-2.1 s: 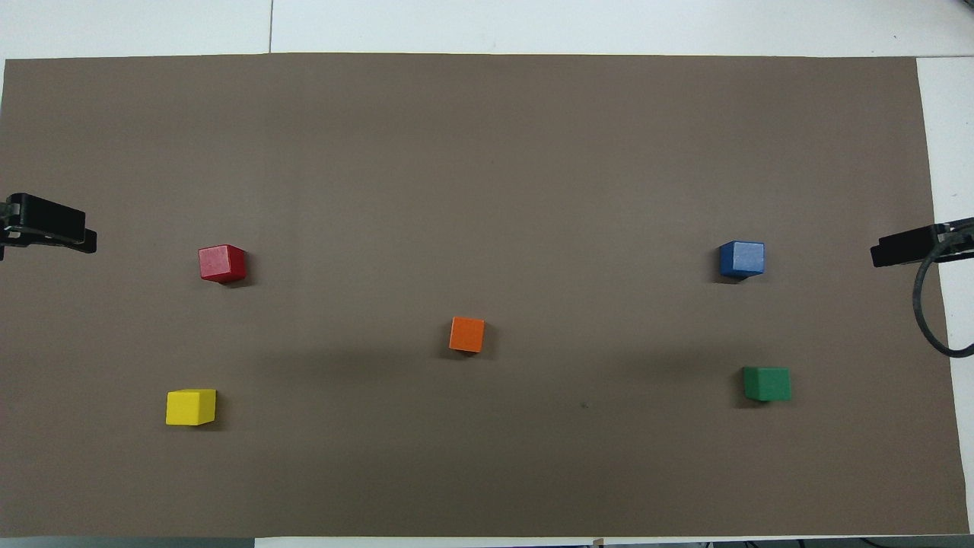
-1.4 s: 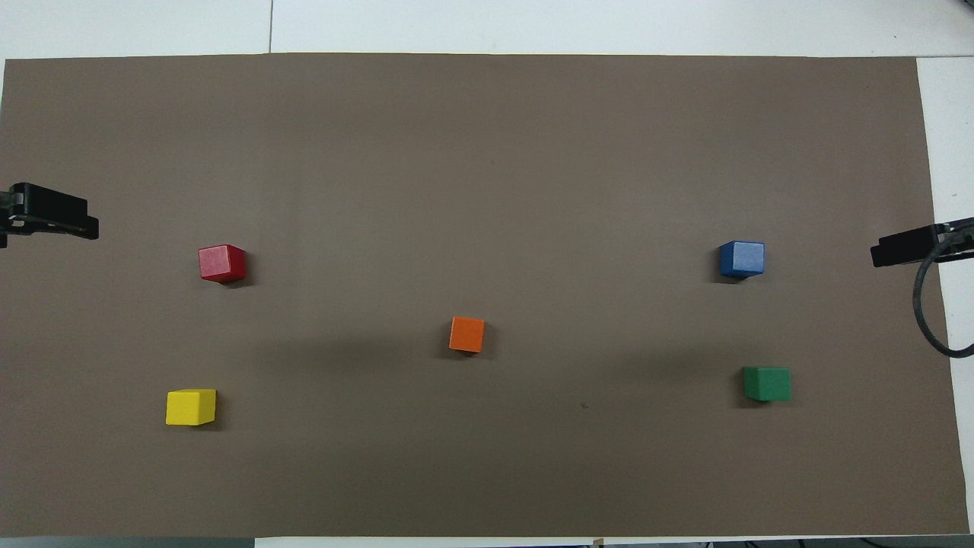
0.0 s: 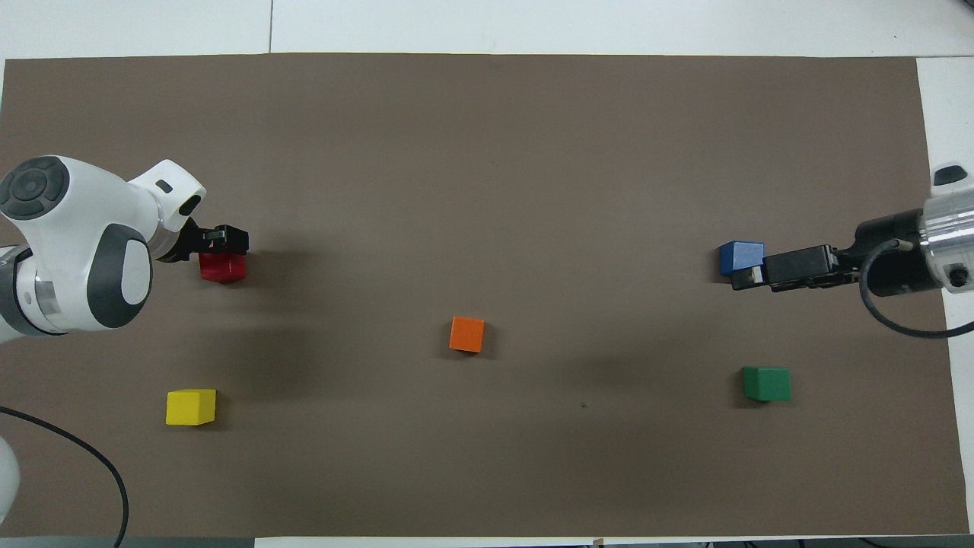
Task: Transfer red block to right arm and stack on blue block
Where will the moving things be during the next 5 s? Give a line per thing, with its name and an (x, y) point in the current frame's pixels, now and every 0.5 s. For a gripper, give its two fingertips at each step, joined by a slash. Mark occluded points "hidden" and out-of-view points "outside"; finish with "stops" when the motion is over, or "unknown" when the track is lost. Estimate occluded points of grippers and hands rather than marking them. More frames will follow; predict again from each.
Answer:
red block: (222, 263) (216, 271) (220, 254) (258, 246) (353, 263) (456, 291) (468, 316) (473, 318) (473, 321) (471, 320) (468, 312)
robot's left gripper: (237, 247)/(184, 253) (230, 257)/(199, 265) (231, 230)/(201, 258) (281, 224)/(267, 274) (388, 235)/(388, 290) (454, 265)/(460, 317) (457, 293)/(463, 343) (465, 294)/(471, 343) (464, 296)/(469, 345) (459, 286)/(467, 352) (426, 270)/(435, 357)
robot's right gripper: (773, 283)/(736, 280) (672, 269)/(663, 259) (600, 281)/(618, 273) (557, 288)/(606, 282) (504, 293)/(566, 293) (461, 312)/(525, 316) (459, 302)/(525, 308) (442, 306)/(508, 313) (446, 305)/(488, 309) (444, 300)/(482, 305) (444, 294)/(481, 300)

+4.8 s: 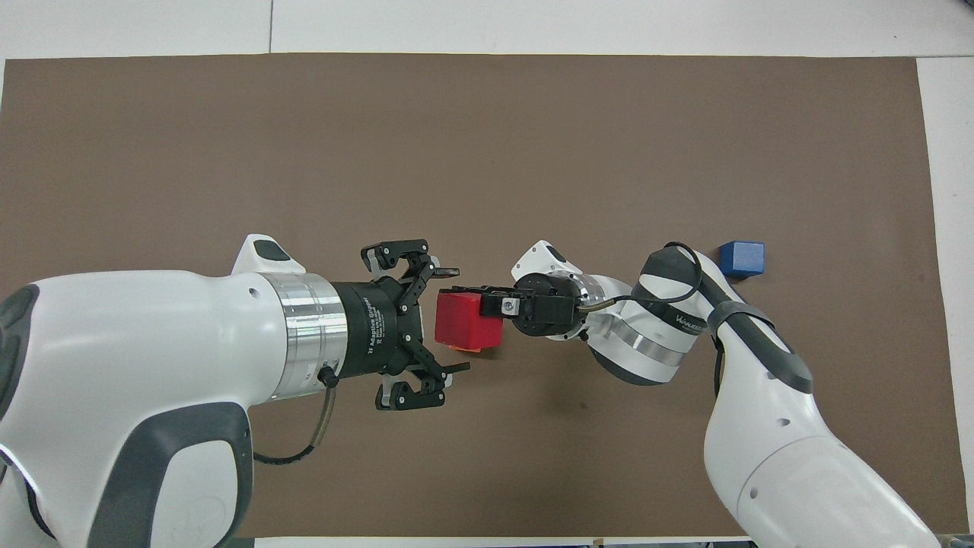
red block: (469, 320) (467, 295) (479, 261) (526, 272) (606, 281) (739, 292) (771, 277) (763, 264) (758, 258) stops
robot's left gripper: (449, 274)/(459, 360) (297, 240)/(302, 328) (144, 231)/(122, 308) (44, 263)/outside (20, 232)/outside (39, 231)/outside (69, 267)/outside (75, 266)/outside (92, 260)/(7, 266) stops
robot's right gripper: (444, 297)/(481, 302) (443, 276)/(479, 278) (461, 234)/(482, 225) (505, 256)/(505, 245) (650, 262)/(625, 263) (759, 273)/(719, 277) (780, 262)/(744, 261) (777, 254)/(742, 252) (766, 245)/(733, 243) (775, 243)/(741, 241) (778, 244)/(745, 240)

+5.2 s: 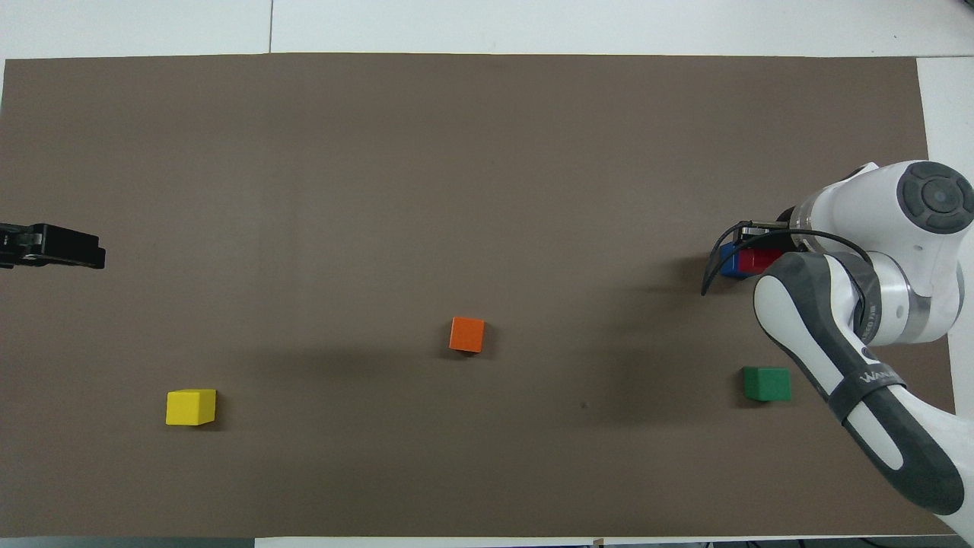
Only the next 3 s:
robot's right gripper: (773, 245)/(740, 241) (775, 245)/(733, 240) (801, 236)/(742, 231) (863, 222)/(793, 228) (925, 250)/(843, 256) (954, 254)/(870, 258) (951, 266)/(868, 270)

